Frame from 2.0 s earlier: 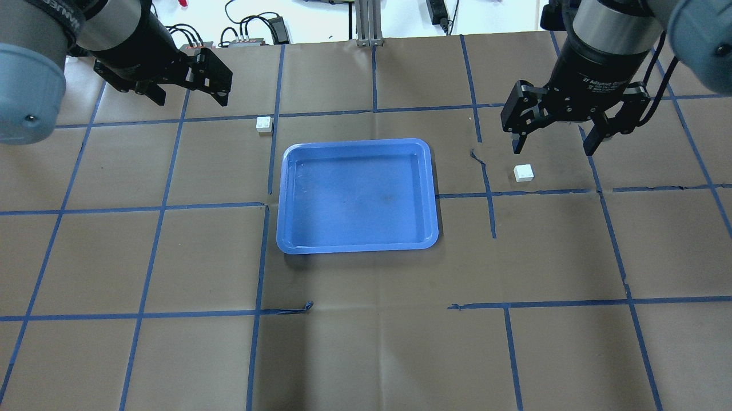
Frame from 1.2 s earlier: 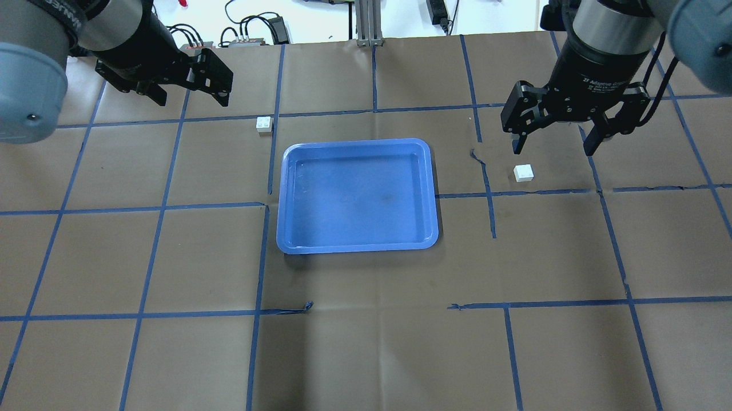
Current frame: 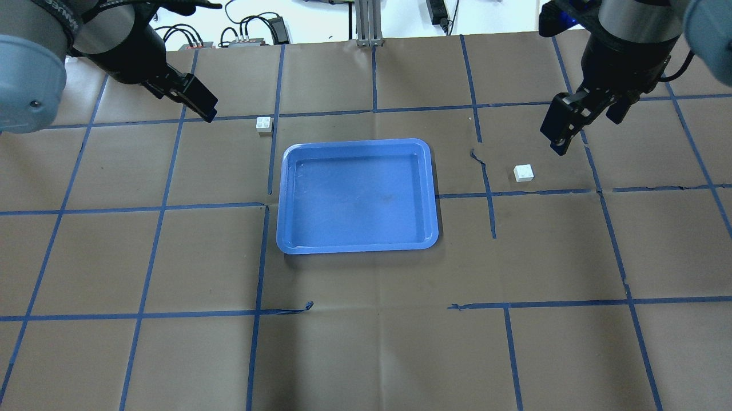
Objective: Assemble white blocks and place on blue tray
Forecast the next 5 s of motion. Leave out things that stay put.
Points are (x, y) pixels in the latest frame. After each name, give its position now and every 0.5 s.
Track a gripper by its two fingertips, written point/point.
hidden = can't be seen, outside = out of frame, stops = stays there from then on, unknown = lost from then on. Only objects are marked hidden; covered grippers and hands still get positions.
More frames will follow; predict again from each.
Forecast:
white block: (264, 124) (264, 124) (264, 124) (264, 124) (264, 124) (264, 124) (264, 123) (262, 117) (288, 127) (325, 163) (344, 180)
robot's left gripper: (171, 97)/(214, 118) (204, 104)/(223, 136) (225, 93)/(237, 124) (243, 85)/(247, 116) (259, 101)/(253, 131) (264, 109)/(258, 137) (265, 116)/(262, 133) (262, 114)/(259, 126) (289, 124)/(285, 137) (324, 158)/(322, 171) (344, 176)/(342, 188)
robot's right gripper: (560, 149)/(611, 121) (616, 137)/(643, 98) (632, 133)/(626, 89) (601, 142)/(586, 101) (565, 174)/(553, 136) (547, 201)/(534, 166) (539, 198)/(528, 163) (536, 193)/(526, 159) (535, 195)/(524, 161) (534, 194)/(524, 162) (528, 189)/(523, 173)

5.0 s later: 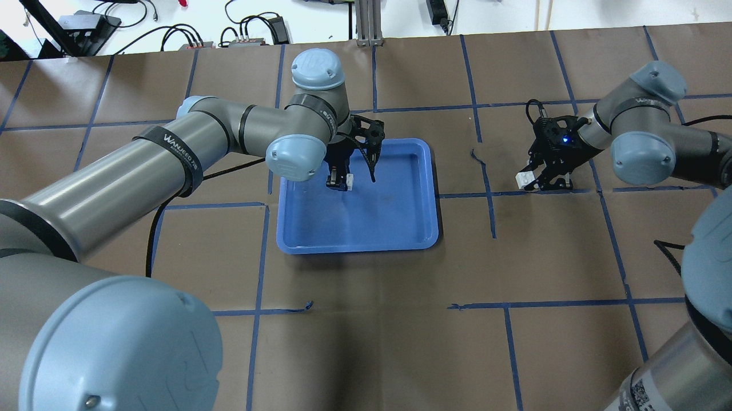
white block: (525, 179) (529, 164) (534, 149) (510, 149) (468, 158) (411, 165) (378, 175) (373, 180) (373, 182) stops
robot's left gripper: (344, 176)/(342, 189) (345, 184)/(343, 202) (342, 175)/(344, 204) (327, 158)/(331, 187) (295, 128)/(305, 162) (259, 111)/(289, 142) (208, 100)/(256, 119) (175, 112)/(231, 124) (165, 109)/(220, 123) stops
robot's right gripper: (528, 189)/(523, 173) (529, 181)/(525, 167) (535, 157)/(532, 143) (521, 159)/(519, 144) (469, 168)/(467, 153) (407, 174)/(407, 159) (375, 184)/(376, 169) (373, 189)/(374, 174) (373, 190)/(374, 176) (371, 192)/(373, 178) (367, 195)/(368, 181)

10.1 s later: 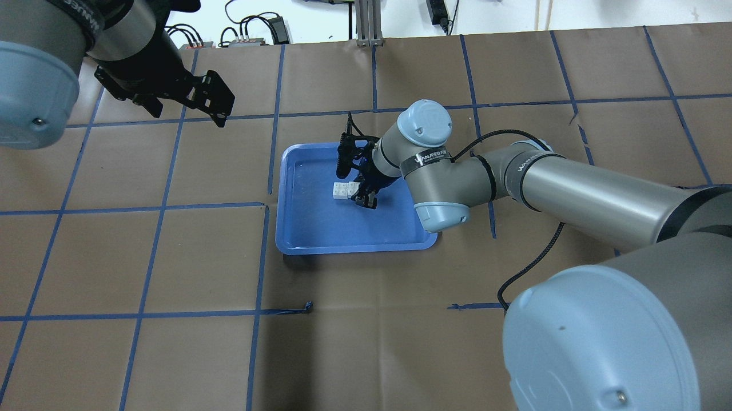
robot's right gripper: (356, 198)/(357, 184) (356, 200)/(357, 186) (355, 201)/(357, 185) (356, 208)/(360, 175) (356, 206)/(361, 171) (363, 202)/(370, 167) (395, 195)/(406, 160) (440, 179)/(464, 149) (480, 158)/(525, 144) (513, 136)/(574, 133) (508, 131)/(572, 133)

